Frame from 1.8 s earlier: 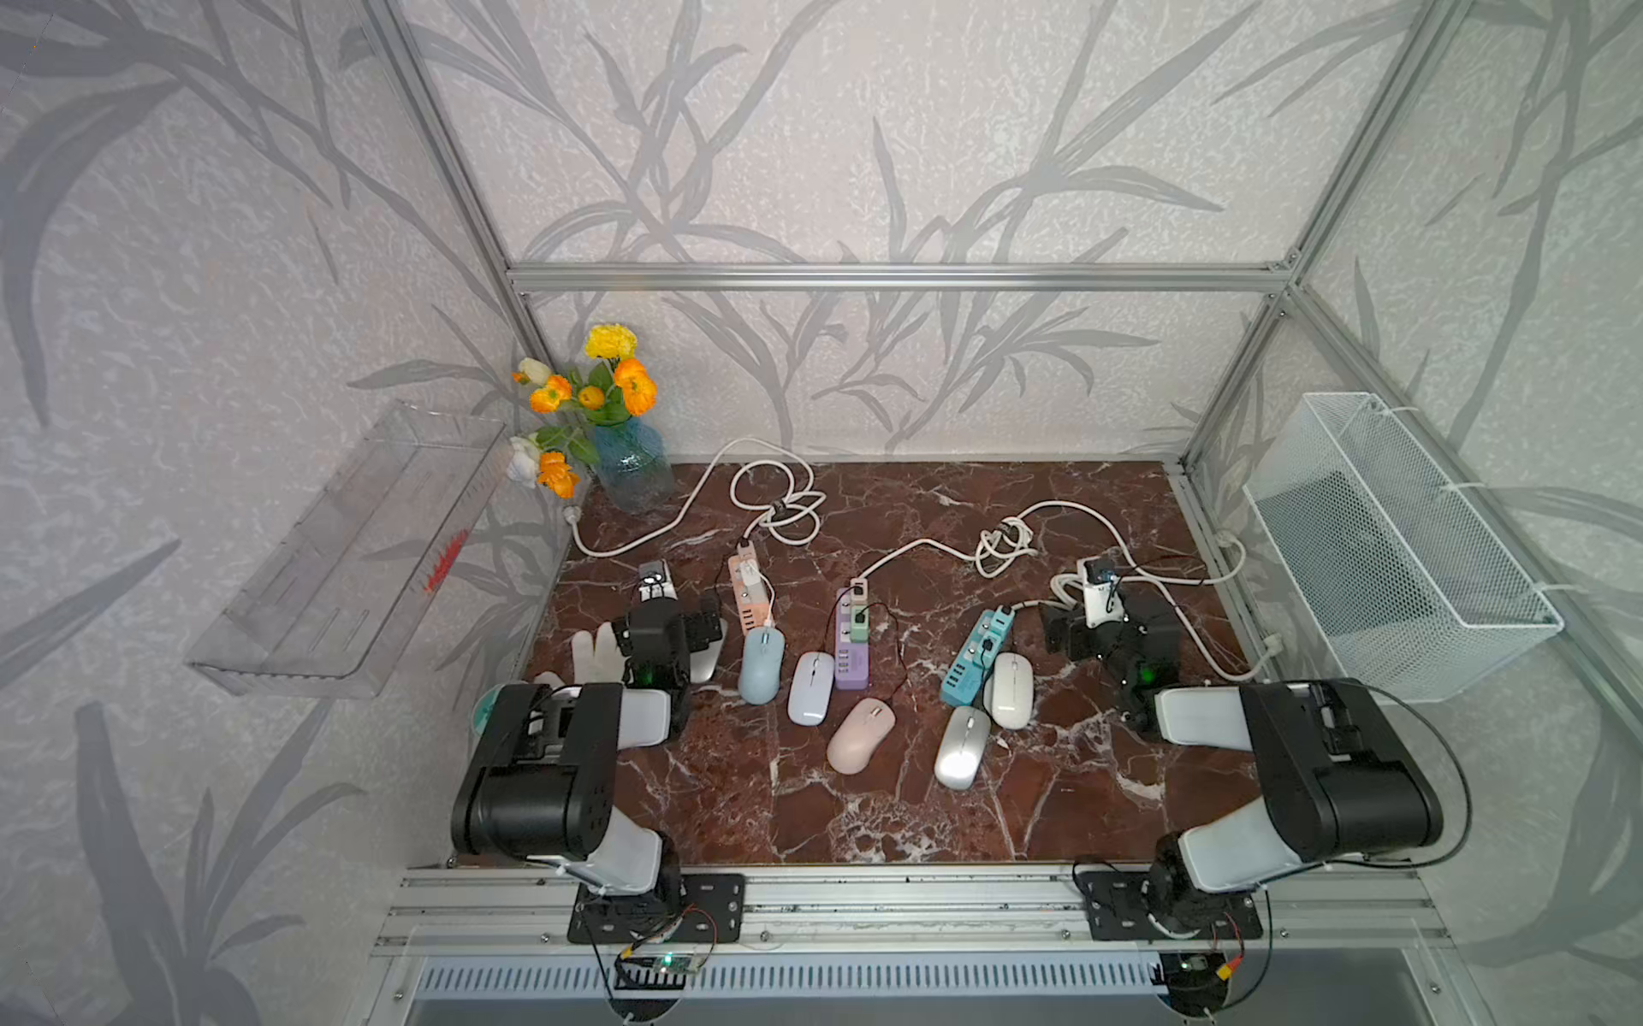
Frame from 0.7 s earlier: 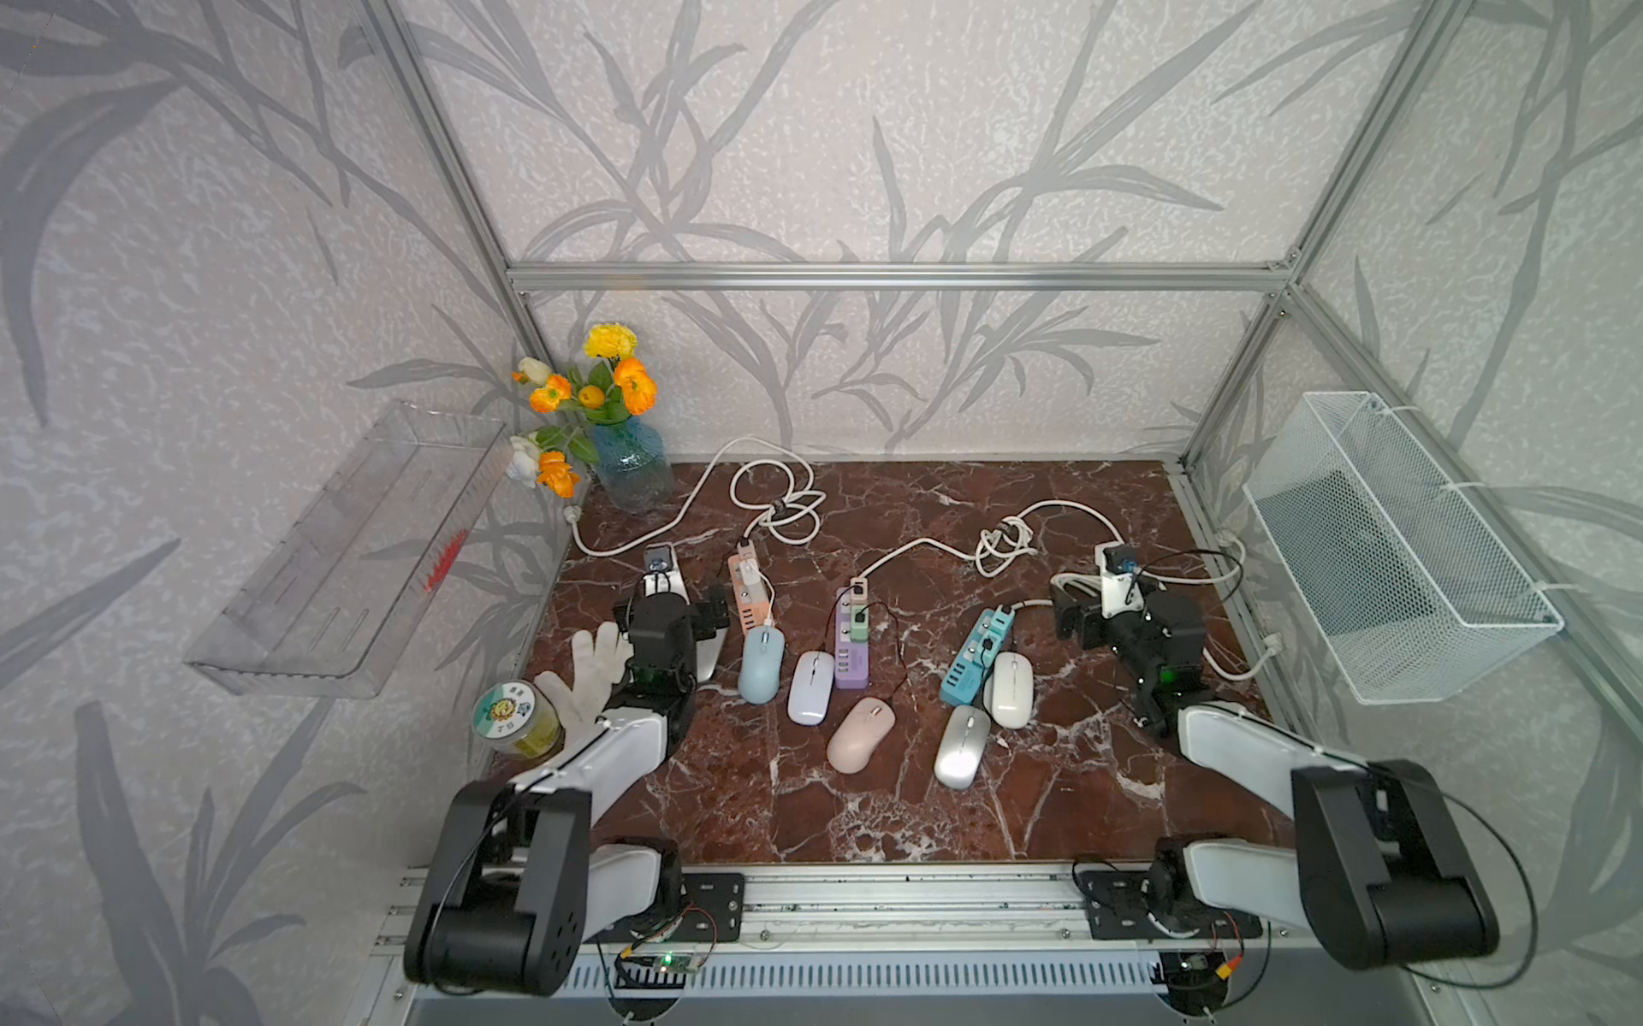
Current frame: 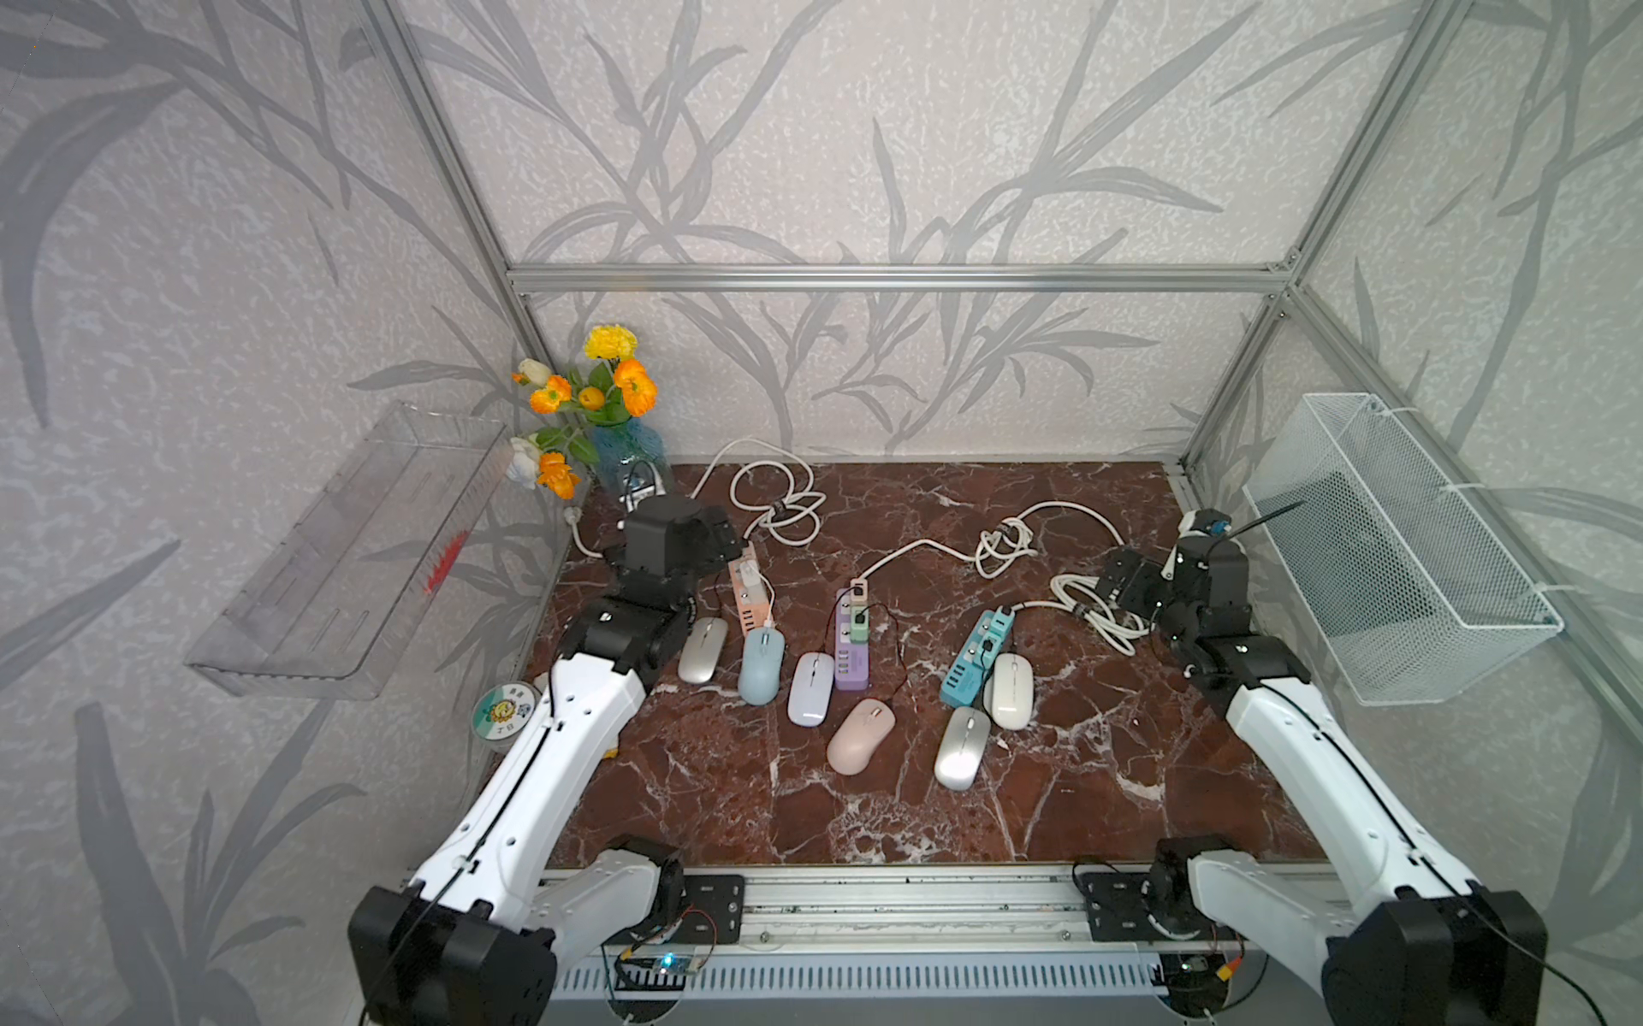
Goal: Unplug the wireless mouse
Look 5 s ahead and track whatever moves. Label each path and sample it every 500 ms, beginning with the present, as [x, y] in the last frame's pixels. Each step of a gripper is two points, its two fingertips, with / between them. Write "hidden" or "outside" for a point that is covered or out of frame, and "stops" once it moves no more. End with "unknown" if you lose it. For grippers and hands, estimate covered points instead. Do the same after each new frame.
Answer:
robot's left gripper: [643, 537]/[716, 511] [849, 614]/[919, 632] [895, 698]/[957, 719] [929, 727]/[990, 756] [934, 742]/[982, 768] [944, 736]/[978, 756] [939, 691]/[975, 715] [927, 704]/[961, 728] [927, 705]/[960, 730] [925, 709]/[957, 733] [918, 720]/[950, 744]
robot's right gripper: [1110, 556]/[1174, 585] [1014, 577]/[1073, 589] [1030, 643]/[1086, 654] [1091, 664]/[1138, 693] [1091, 668]/[1134, 699] [1082, 658]/[1128, 688] [1039, 618]/[1072, 640] [971, 647]/[993, 667] [970, 646]/[982, 660] stops

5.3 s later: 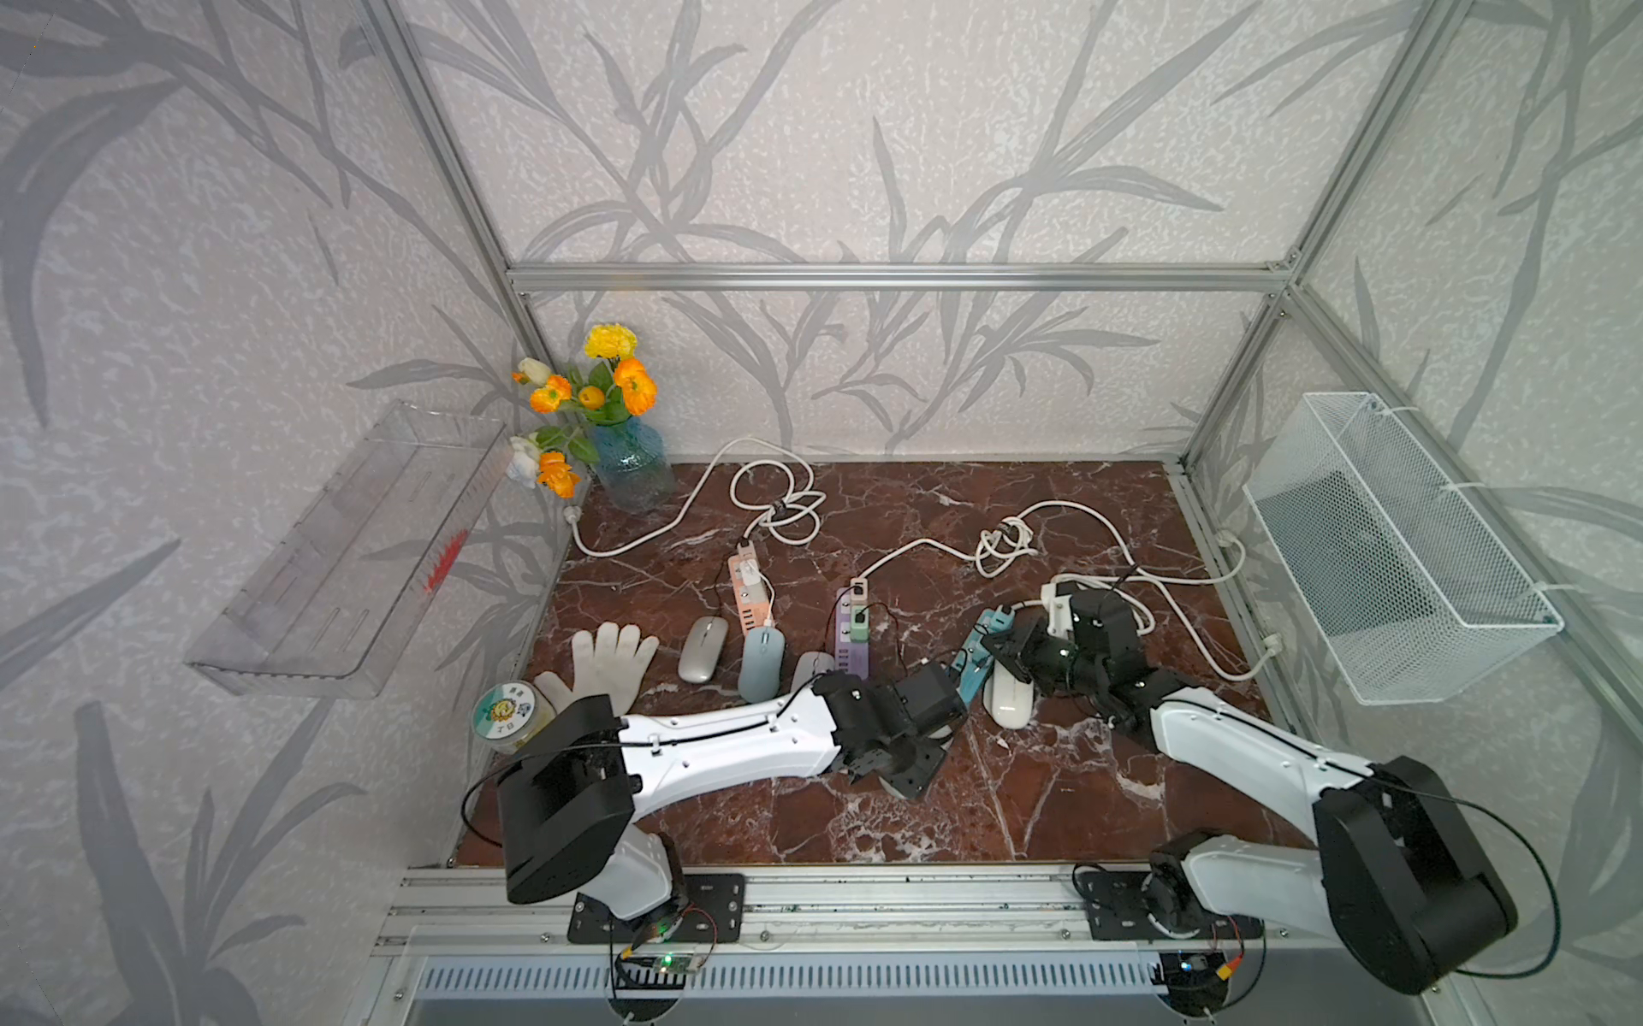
silver mouse: hidden [883, 754] [901, 772] [918, 791] stops
robot's left gripper: [898, 747]/[930, 772] [867, 742]/[902, 764] [879, 767]/[917, 780] [893, 789]/[945, 803] [882, 700]/[948, 714] [896, 645]/[931, 646] [958, 651]/[960, 651] [954, 677]/[956, 677] [960, 675]/[962, 674] stops
robot's right gripper: [985, 640]/[986, 642] [977, 636]/[978, 637] [990, 651]/[992, 652] [993, 659]/[995, 660] [998, 669]/[1015, 674] [1019, 621]/[1048, 625] [1003, 613]/[1029, 621] [988, 620]/[1021, 632] [978, 636]/[1007, 647] stops

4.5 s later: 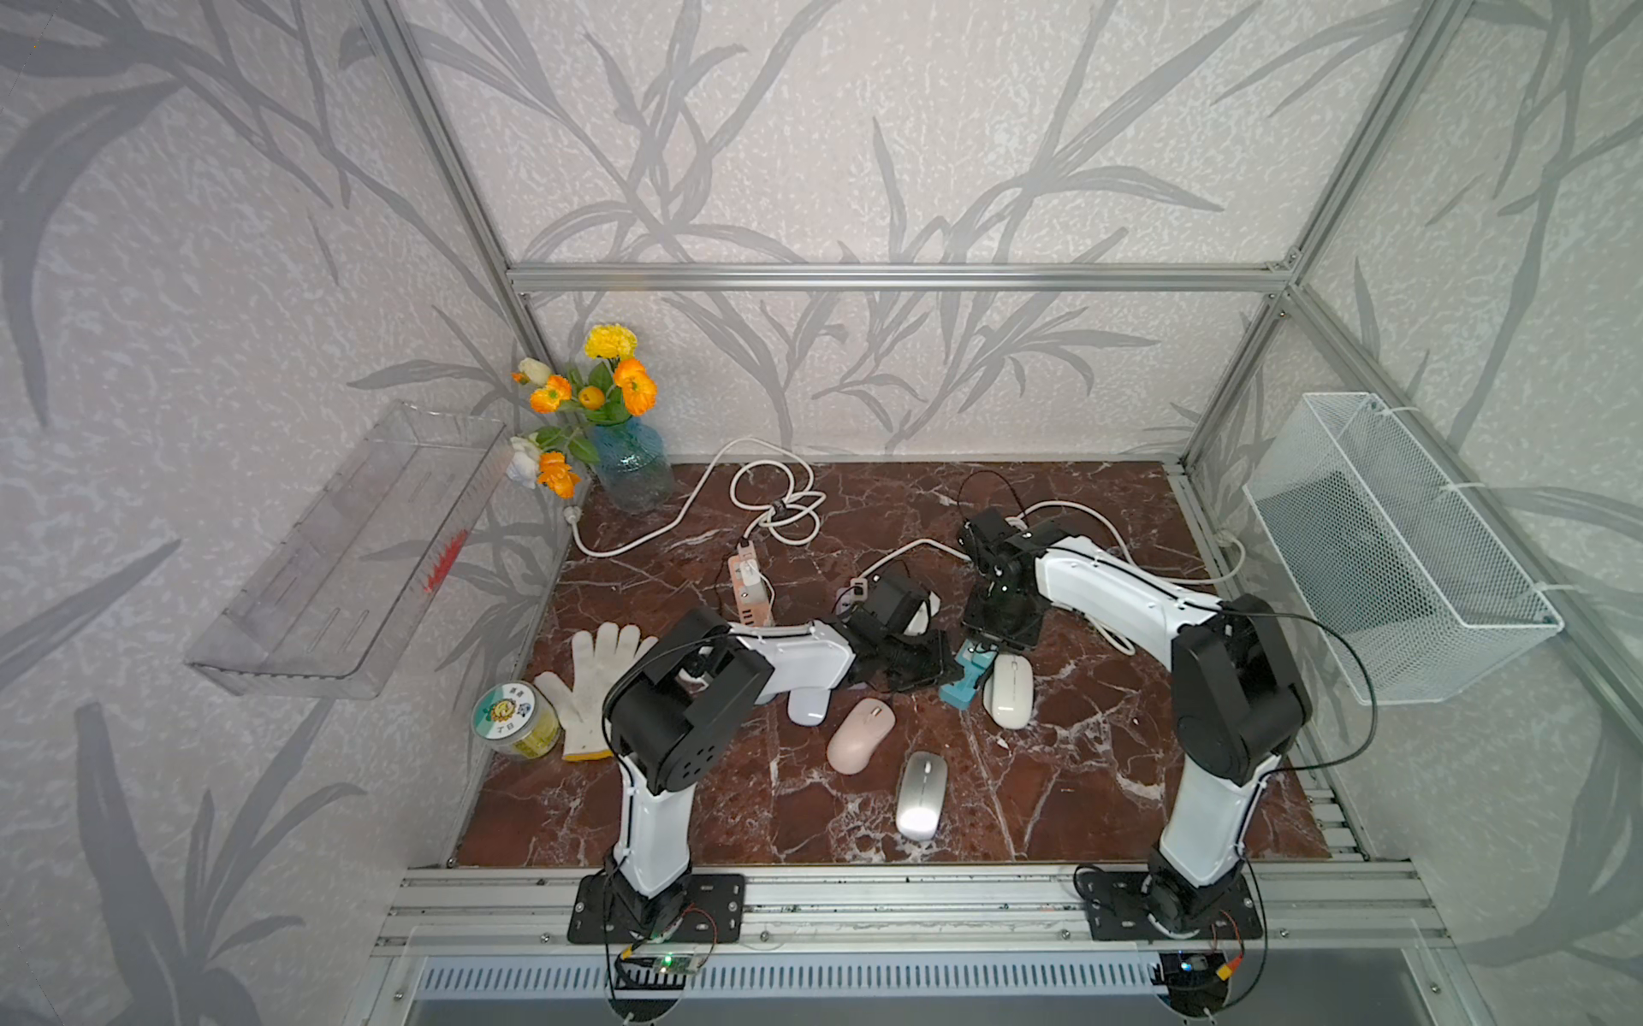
teal charger cube: [983, 641] [983, 641] [985, 640] [997, 626] [1019, 584] [965, 580] [945, 600] stops
robot's left gripper: [960, 674]/[962, 674] [967, 666]/[969, 666] [967, 660]/[969, 660] [963, 654]/[964, 654] [888, 560]/[948, 582] [909, 549]/[945, 615] [938, 576]/[953, 620] stops
robot's right gripper: [976, 644]/[999, 652] [978, 644]/[996, 650] [981, 643]/[999, 648] [993, 625]/[1012, 631] [1008, 568]/[1022, 572] [964, 570]/[974, 571] [938, 592]/[947, 592] [935, 597]/[944, 597] [960, 586]/[981, 582] [967, 608]/[982, 605] [971, 597]/[972, 597]

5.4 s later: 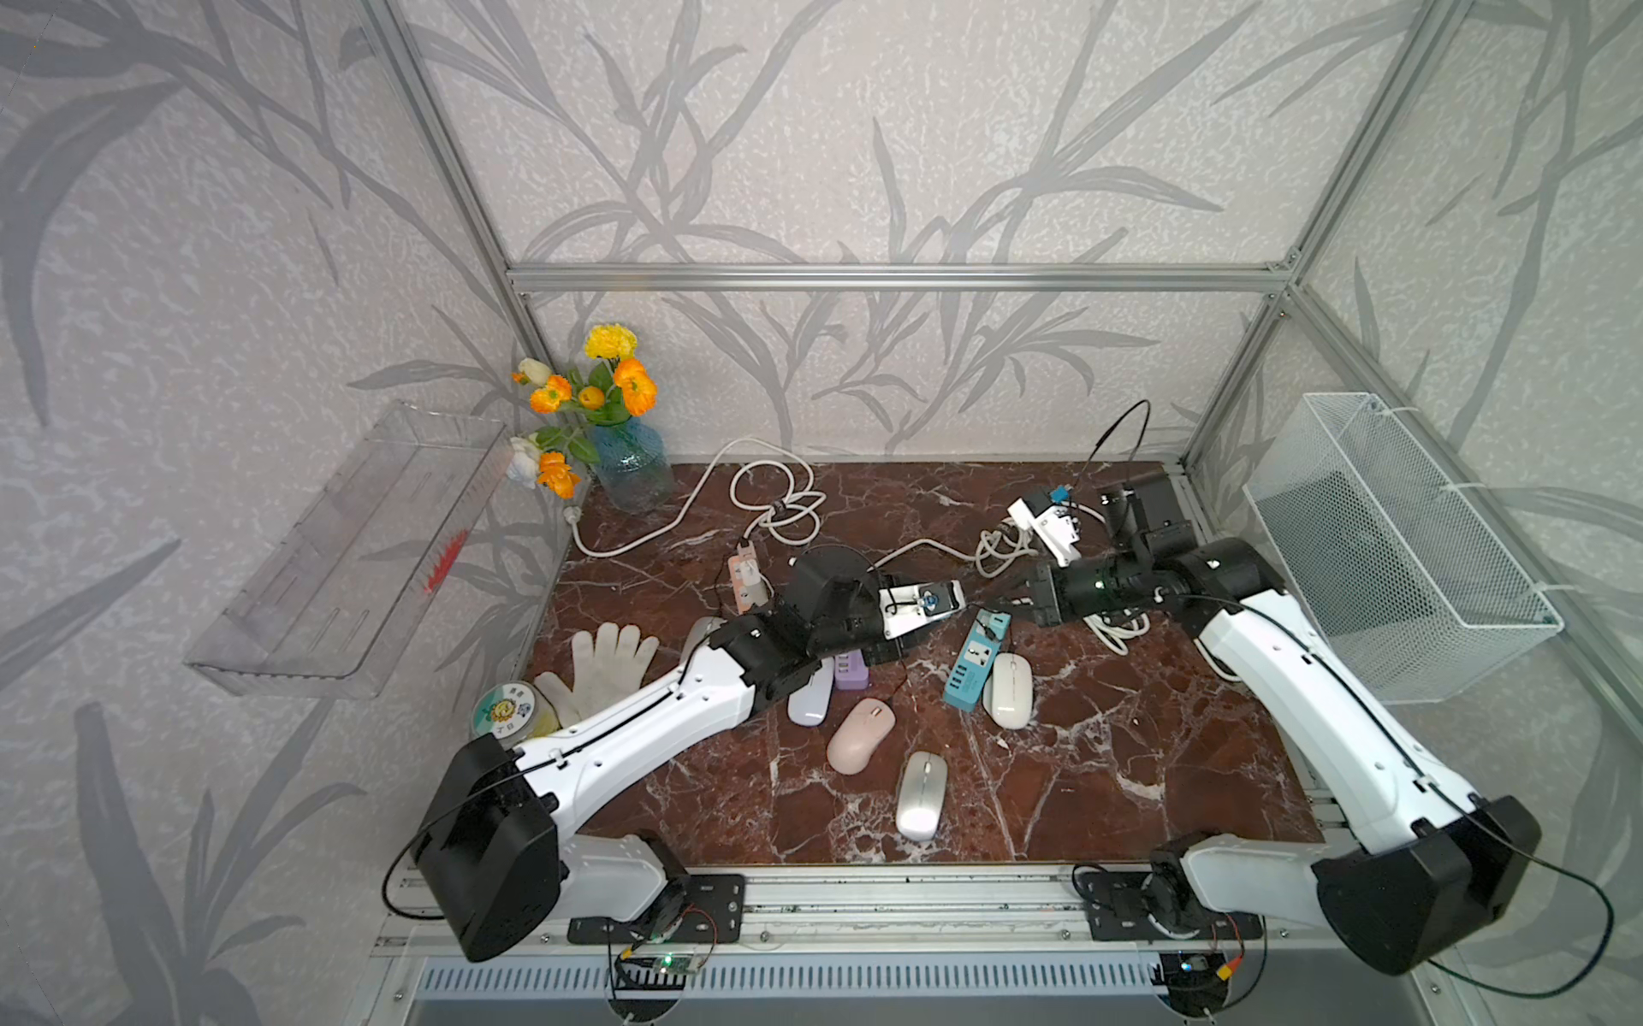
teal charger cube: hidden hidden [873, 575] hidden hidden hidden hidden [880, 795] stops
robot's left gripper: [926, 587]/[935, 618] [877, 591]/[892, 618] [851, 555]/[877, 569] [878, 646]/[906, 658] [862, 780]/[891, 788] [856, 797]/[885, 804] [858, 789]/[911, 802] [895, 689]/[954, 712] [991, 689]/[1040, 704] stops
robot's right gripper: [989, 601]/[990, 600] [991, 637]/[993, 636] [972, 768]/[974, 768] [967, 766]/[983, 771] [998, 720]/[1031, 720] [1016, 713]/[1050, 713] [1028, 713]/[1065, 714] [1062, 676]/[1098, 686] [1088, 645]/[1117, 663] [1109, 646]/[1139, 665] [1122, 650]/[1152, 670]

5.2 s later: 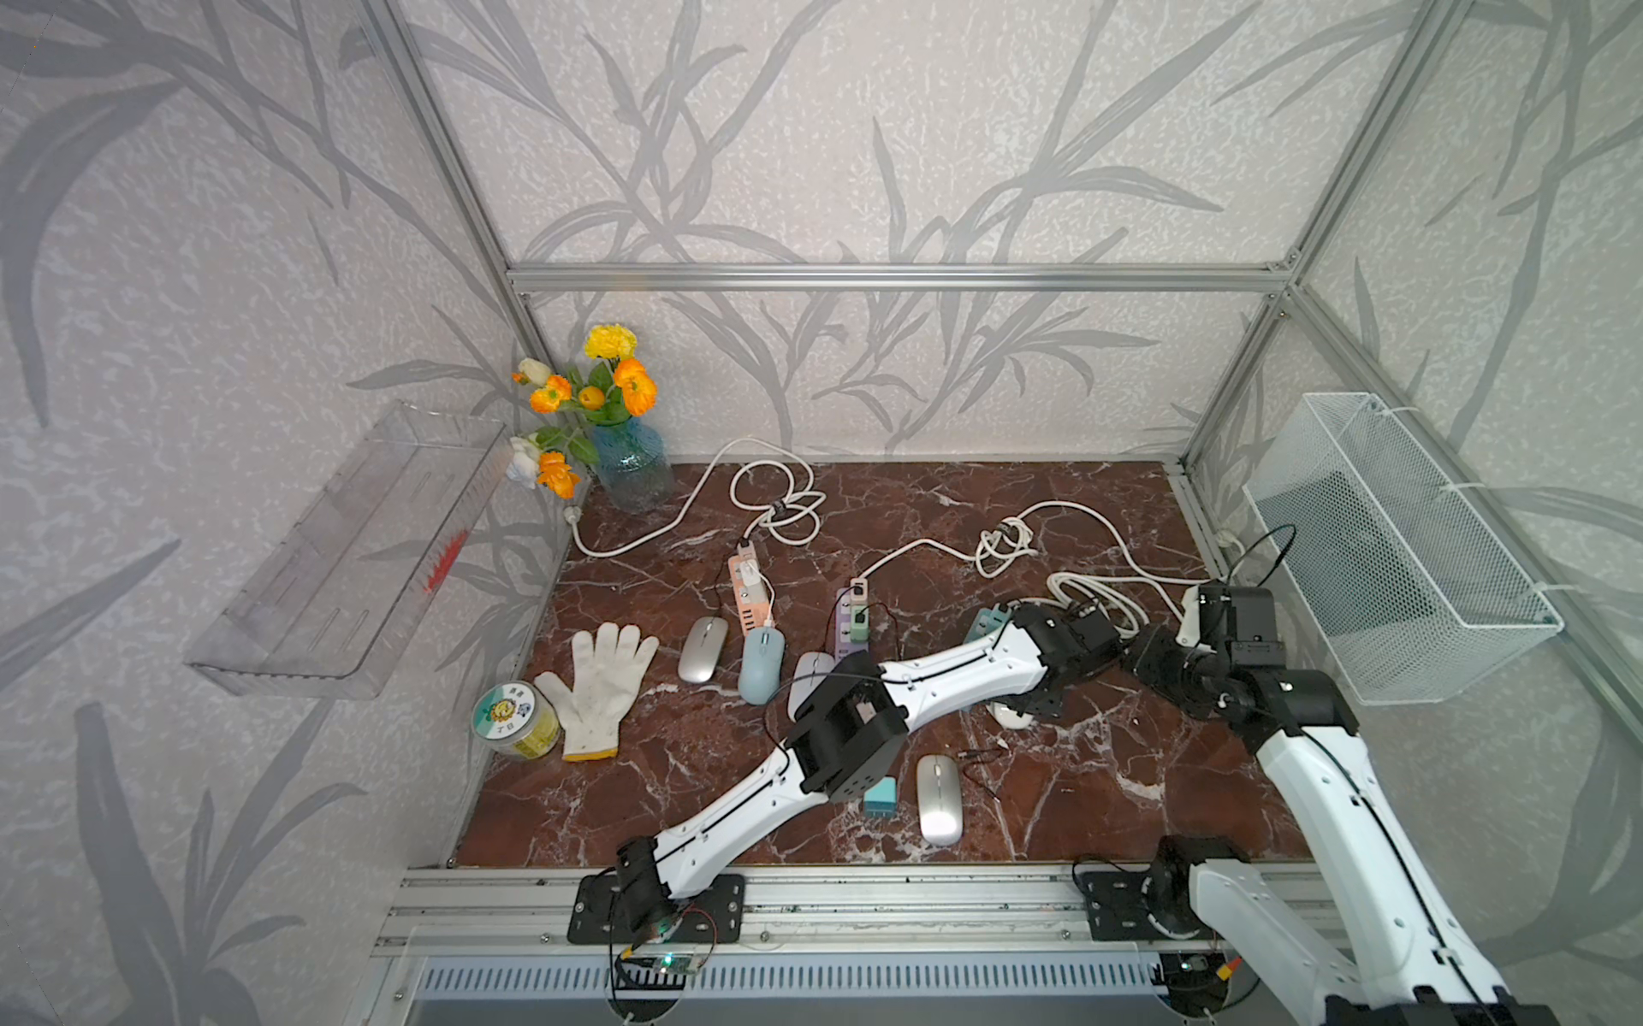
white mouse: [1009, 690] [1012, 687] [1004, 683] [977, 676] [974, 671] [969, 672] [968, 672] [965, 675] [952, 698] [935, 731] [918, 736]
robot's left gripper: [988, 690]/[1034, 700] [994, 688]/[1036, 699] [999, 676]/[1034, 691] [957, 671]/[989, 693] [949, 669]/[978, 695] [944, 673]/[973, 699] [944, 673]/[973, 699] [943, 675]/[973, 701] [937, 683]/[967, 708] [915, 733]/[945, 758] [914, 725]/[948, 746]
robot's right gripper: [1122, 650]/[1152, 670] [1122, 651]/[1153, 671] [1127, 646]/[1158, 666] [1073, 633]/[1095, 651] [1025, 638]/[1043, 659] [1003, 626]/[1015, 648] [995, 631]/[1002, 645] [997, 631]/[998, 633] [991, 629]/[992, 630] [1010, 617]/[1010, 619] [1005, 623]/[1006, 625]

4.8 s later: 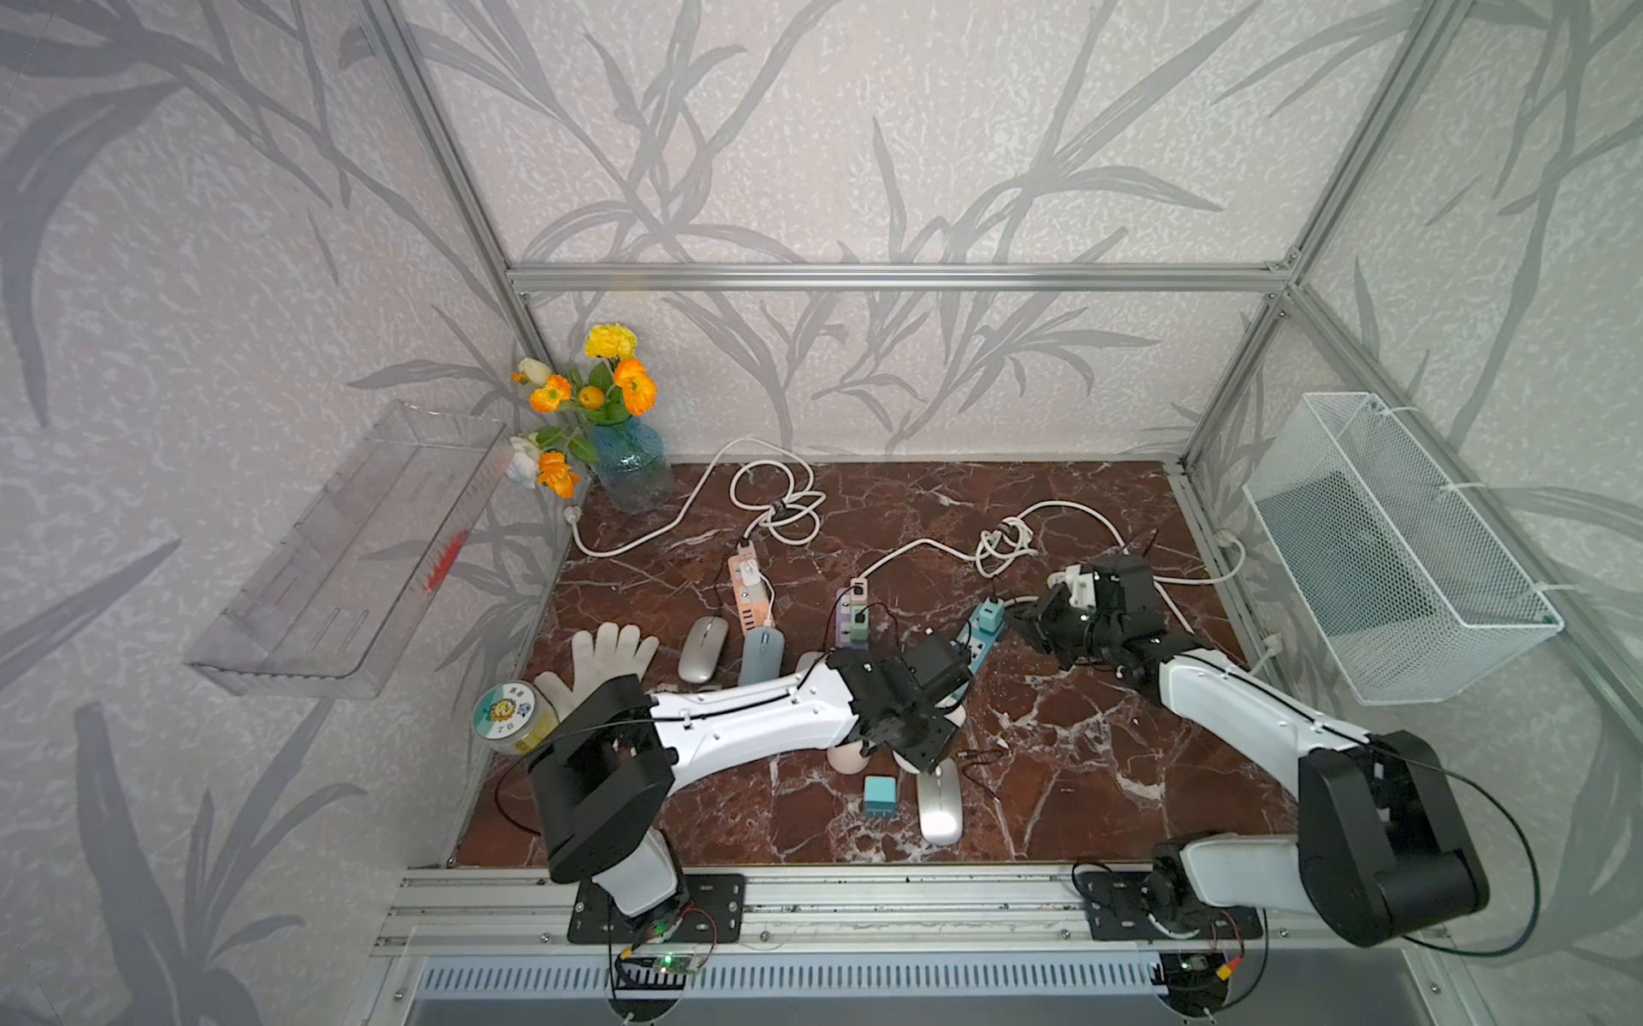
white mouse: [932, 734] [898, 740] [842, 785] [828, 805] [855, 800] [878, 795] stops
teal charger cube: [880, 795] [880, 795] [880, 795] [880, 795] [901, 798] [924, 793] stops
robot's left gripper: [913, 726]/[945, 750] [897, 727]/[935, 743] [787, 797]/[828, 805] [810, 808]/[850, 815] [837, 801]/[876, 809] [862, 797]/[901, 806] [851, 797]/[904, 808] [852, 695]/[906, 710] [940, 634]/[962, 641] [957, 640]/[959, 640] [965, 653]/[967, 652]
robot's right gripper: [1005, 617]/[1007, 618] [1010, 632]/[1012, 633] [992, 640]/[993, 642] [996, 643]/[999, 644] [999, 648]/[1000, 649] [1002, 649]/[1004, 649] [1006, 652]/[1008, 653] [1031, 639]/[1033, 640] [1034, 611]/[1056, 616] [1001, 615]/[1022, 624] [987, 613]/[1010, 623]

